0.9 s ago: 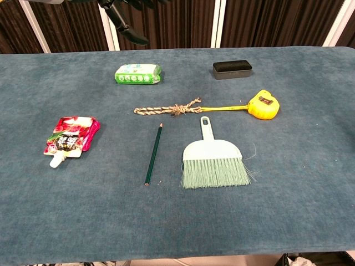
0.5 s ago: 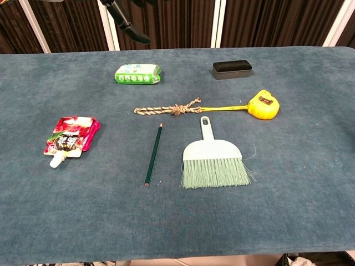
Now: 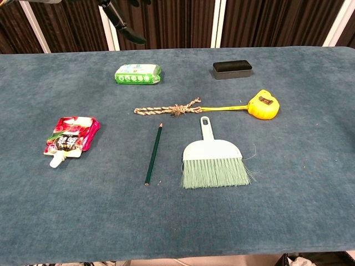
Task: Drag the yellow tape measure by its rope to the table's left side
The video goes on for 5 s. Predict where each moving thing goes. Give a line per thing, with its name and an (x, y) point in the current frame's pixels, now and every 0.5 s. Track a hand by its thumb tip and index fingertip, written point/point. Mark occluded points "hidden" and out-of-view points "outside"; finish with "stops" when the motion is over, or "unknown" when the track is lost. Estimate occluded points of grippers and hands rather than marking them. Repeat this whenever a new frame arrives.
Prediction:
yellow tape measure: (263, 105) (263, 105) (263, 105) (263, 105) (263, 105) (263, 105) (263, 105) (263, 105) (257, 105) (228, 104) (167, 103)
knotted beige rope: (171, 109) (171, 109) (171, 109) (171, 109) (171, 109) (171, 109) (171, 110) (171, 109) (163, 104) (135, 88) (74, 72)
five-fingered robot hand: (145, 42)/(149, 3) (133, 72)/(142, 44) (128, 99)/(138, 79) (135, 110)/(142, 96) (138, 115)/(143, 105) (137, 117)/(141, 108) (137, 117)/(140, 110) (136, 115)/(140, 108) (127, 106)/(131, 100) (95, 85)/(100, 78) (44, 59)/(52, 52)

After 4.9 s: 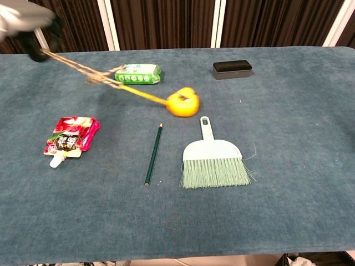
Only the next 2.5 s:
yellow tape measure: (183, 103) (105, 105) (65, 108) stops
knotted beige rope: (90, 72) (12, 73) hidden (28, 78) (25, 100) (23, 118)
five-fingered robot hand: (44, 59)/(52, 52) outside outside (19, 49)/(30, 39) outside outside

